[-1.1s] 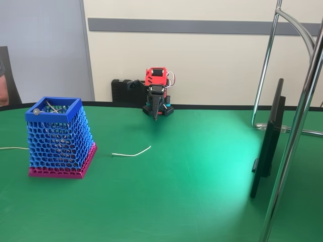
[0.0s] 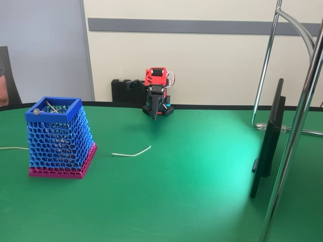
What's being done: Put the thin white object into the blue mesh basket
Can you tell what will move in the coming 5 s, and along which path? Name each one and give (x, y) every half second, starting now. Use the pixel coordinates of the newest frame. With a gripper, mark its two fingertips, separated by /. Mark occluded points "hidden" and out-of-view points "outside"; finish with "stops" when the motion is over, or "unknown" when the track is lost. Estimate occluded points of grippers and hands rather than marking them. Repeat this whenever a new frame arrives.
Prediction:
black robot gripper: (154, 119)/(155, 120) (153, 119)/(154, 120) (146, 116)/(146, 118) (135, 113)/(136, 114) (127, 119)/(128, 119) (121, 135)/(122, 134) (121, 143)/(122, 142) (121, 149)/(122, 147) (120, 153)/(121, 151) (118, 155)/(119, 152) (117, 155)/(118, 152)

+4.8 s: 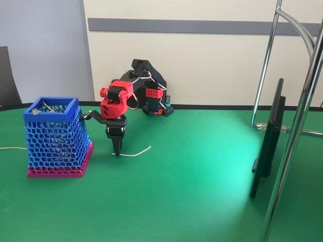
thin white wick: (132, 154) (133, 152) (122, 145) (106, 131) (76, 91) (56, 75) (48, 83) (50, 101) (52, 117) (55, 134) (56, 140)
black robot gripper: (117, 156)/(118, 153) (117, 153)/(117, 151) (106, 144)/(106, 142) (91, 128)/(92, 126) (63, 77)/(65, 76) (46, 58)/(48, 57) (41, 67)/(44, 66) (49, 79)/(51, 78) (65, 80)/(67, 79) (81, 80)/(83, 80) (106, 88)/(108, 89)

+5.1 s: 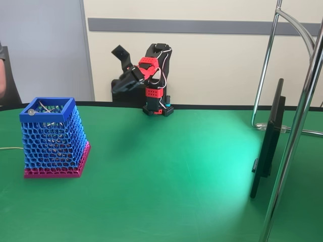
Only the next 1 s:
black robot gripper: (113, 91)/(114, 91) (146, 112)/(147, 113) (157, 119)/(157, 120)

